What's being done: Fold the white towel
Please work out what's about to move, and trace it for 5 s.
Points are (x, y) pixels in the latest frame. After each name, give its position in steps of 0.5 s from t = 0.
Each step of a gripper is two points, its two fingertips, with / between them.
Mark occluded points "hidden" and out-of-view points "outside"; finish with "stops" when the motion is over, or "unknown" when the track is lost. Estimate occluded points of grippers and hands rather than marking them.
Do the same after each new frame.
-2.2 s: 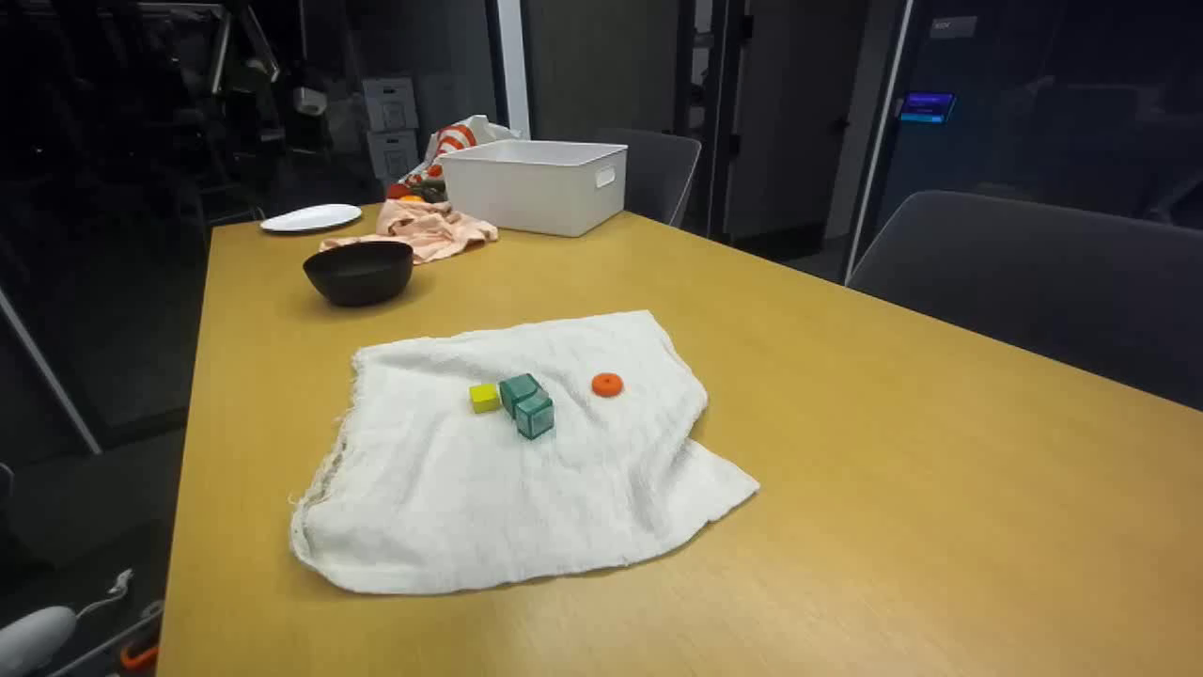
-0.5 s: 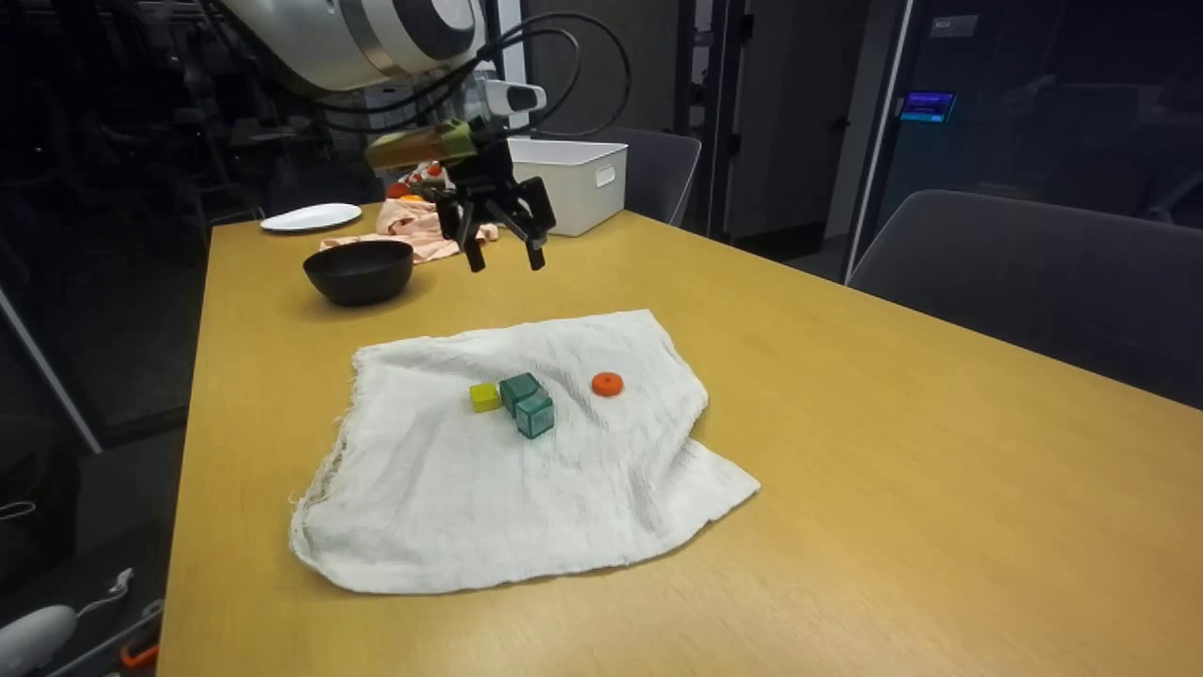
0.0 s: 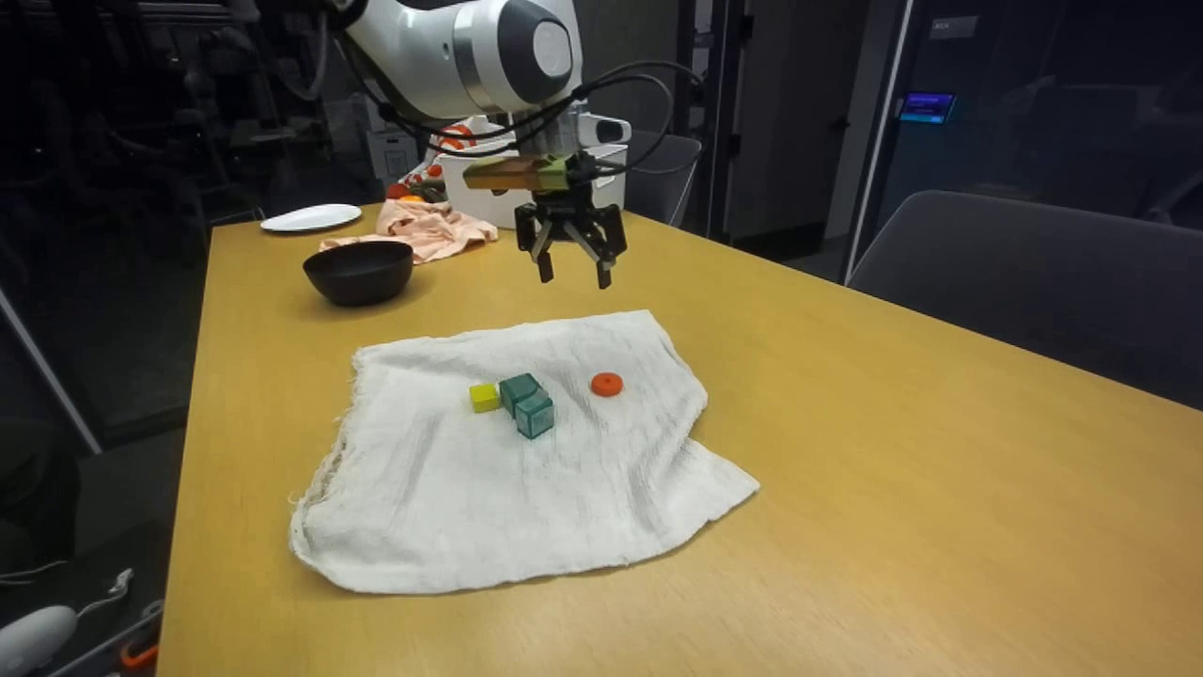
gripper: (605, 288)/(551, 282) (636, 334)/(583, 326) (637, 331)/(599, 326) (621, 326)/(613, 325) (624, 326)/(616, 324) (635, 308)/(627, 307) (619, 310)/(610, 308) (587, 325)/(577, 323) (577, 342)/(562, 338) (608, 305)/(560, 295) (630, 313)/(574, 304)

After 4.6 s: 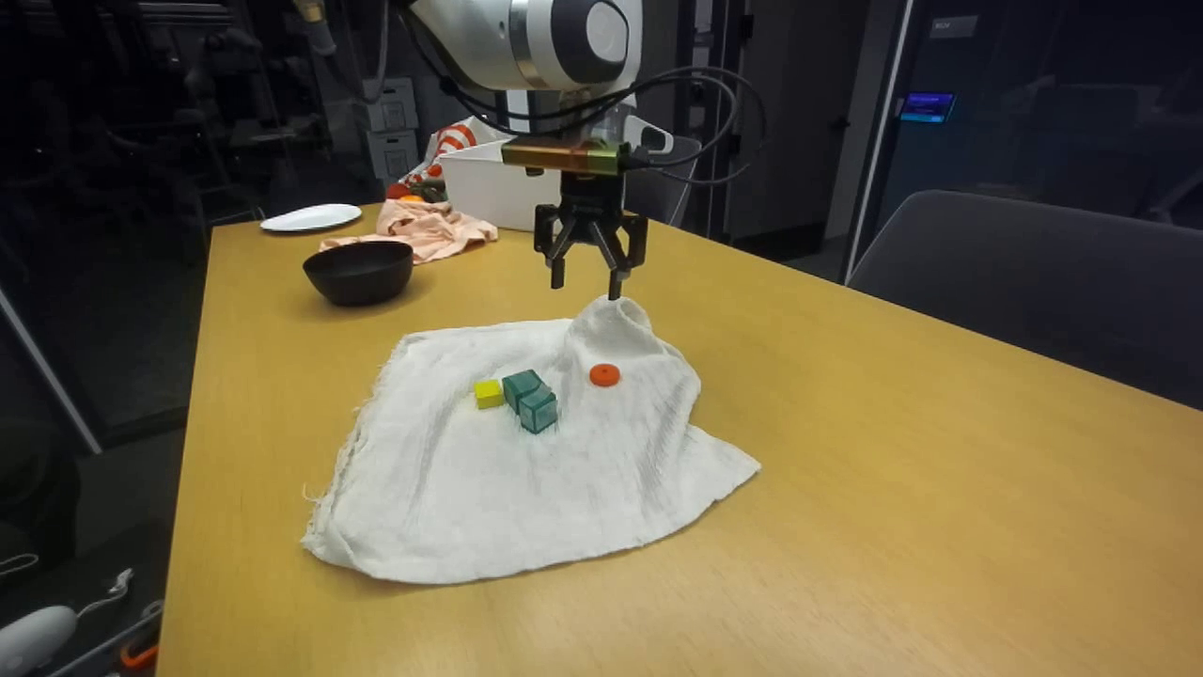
white towel: (523, 444) (523, 444) (523, 444) (523, 444) (524, 444) (522, 446) (520, 457) (514, 470) stops
orange disc: (603, 374) (603, 374) (603, 374) (604, 375) (603, 376) (595, 381) (578, 402) (566, 412) hidden hidden hidden
gripper: (615, 301)/(562, 291) (635, 318)/(579, 310) (647, 323)/(606, 320) (630, 331)/(623, 330) (633, 331)/(629, 331) (579, 320)/(574, 319) (531, 341)/(526, 339) (480, 404)/(467, 397) (515, 398)/(464, 373) (486, 295)/(414, 272) (454, 301)/(382, 283)

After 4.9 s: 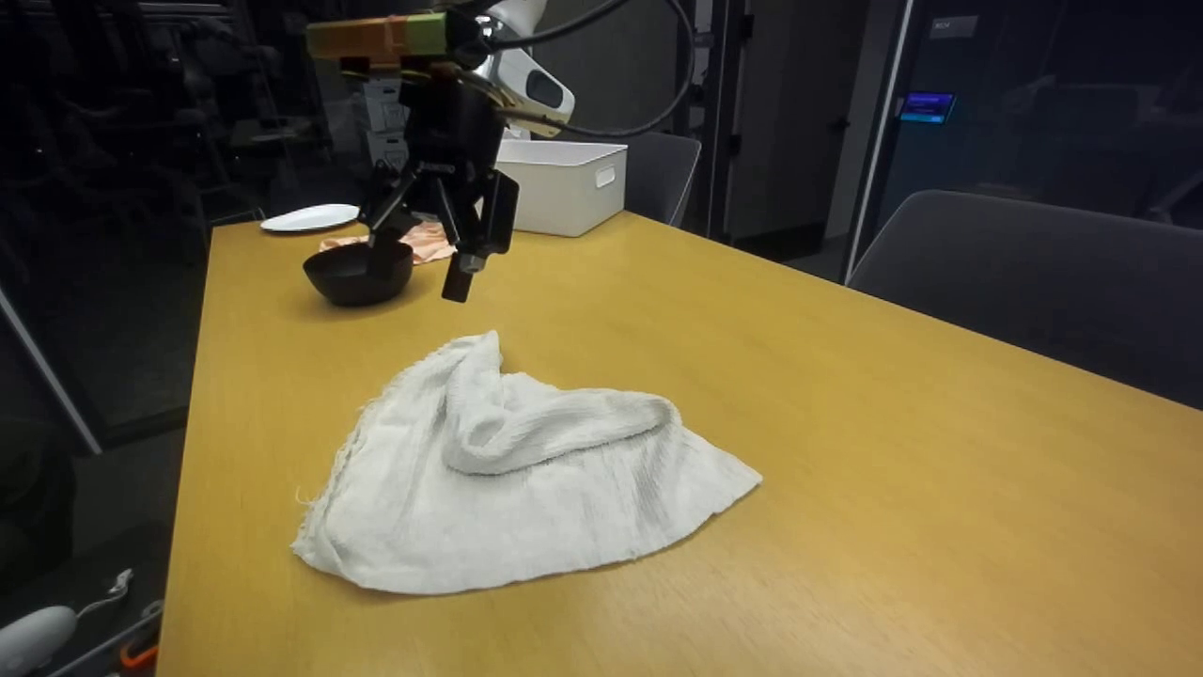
white towel: (513, 474) (513, 474) (513, 474) (513, 474) (513, 474) (513, 474) (517, 473) (526, 471) (536, 469) (546, 458) (558, 442)
gripper: (454, 301)/(382, 283) (405, 346)/(337, 320) (319, 484)/(267, 427) (314, 580)/(268, 510) (404, 529)/(354, 473) (393, 559)/(346, 499) (406, 565)/(365, 508) (397, 555)/(380, 530) (411, 554)/(409, 550) (452, 514)/(448, 509) (468, 440)/(463, 436)

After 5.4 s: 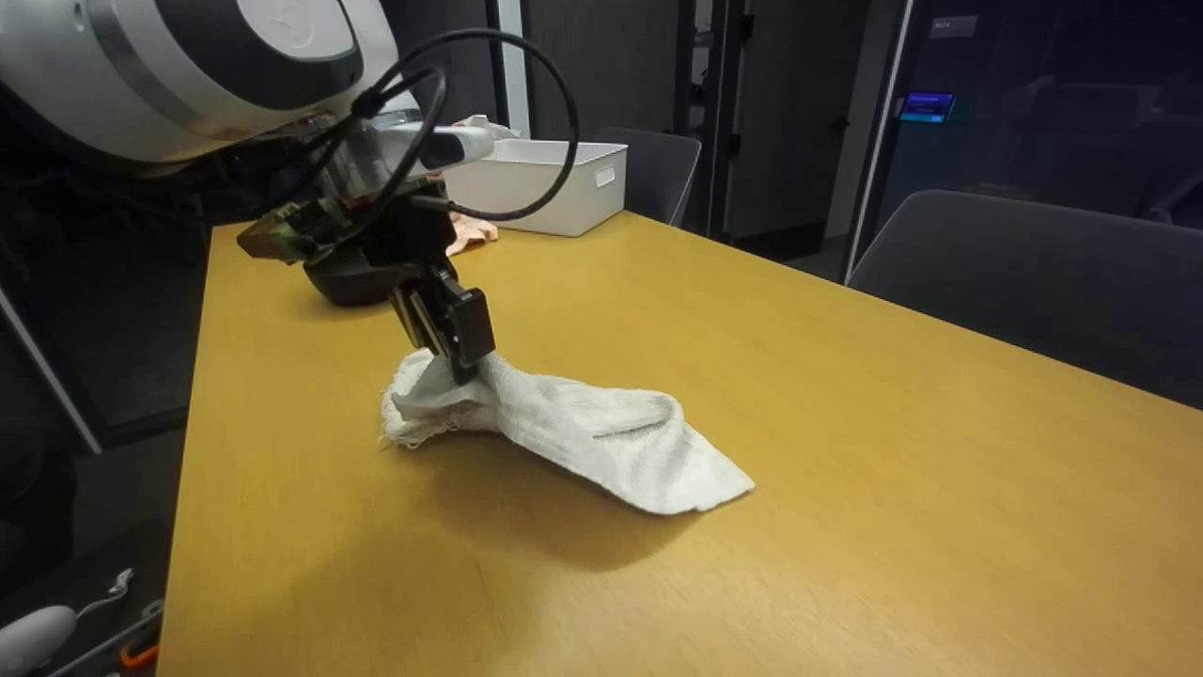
white towel: (568, 429) (558, 418) (554, 419) (554, 420) (556, 420) (557, 426) (558, 436) (558, 436) (557, 434) (545, 421) (538, 413)
gripper: (471, 386)/(466, 384) (494, 339)/(489, 339) (509, 363)/(500, 363) (502, 355)/(463, 352) (465, 310)/(401, 315) (441, 312)/(376, 318) (467, 313)/(404, 326) (491, 337)/(431, 352) (488, 357)/(444, 366) (469, 346)/(460, 348) (478, 332)/(471, 333)

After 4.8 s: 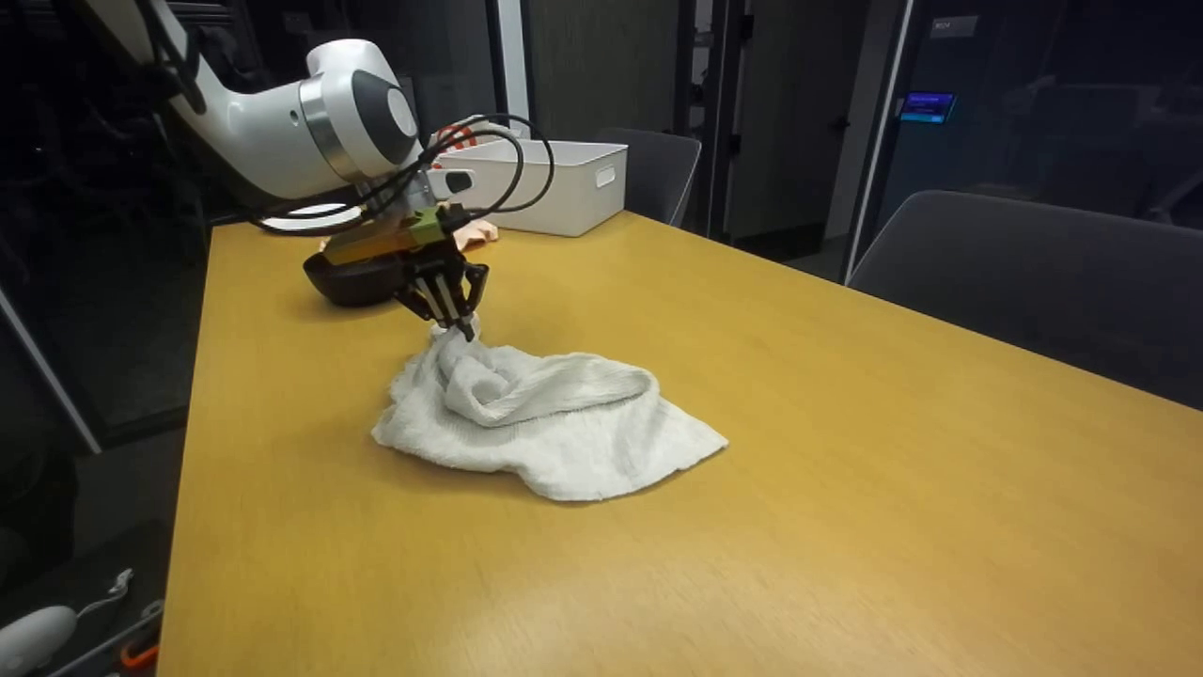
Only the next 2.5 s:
white towel: (538, 414) (538, 412) (547, 412) (556, 432) (563, 442) (566, 436)
gripper: (469, 339)/(462, 340) (511, 313)/(504, 314) (560, 294)/(553, 296) (591, 341)/(583, 344) (570, 438)/(562, 438) (581, 451)/(552, 449)

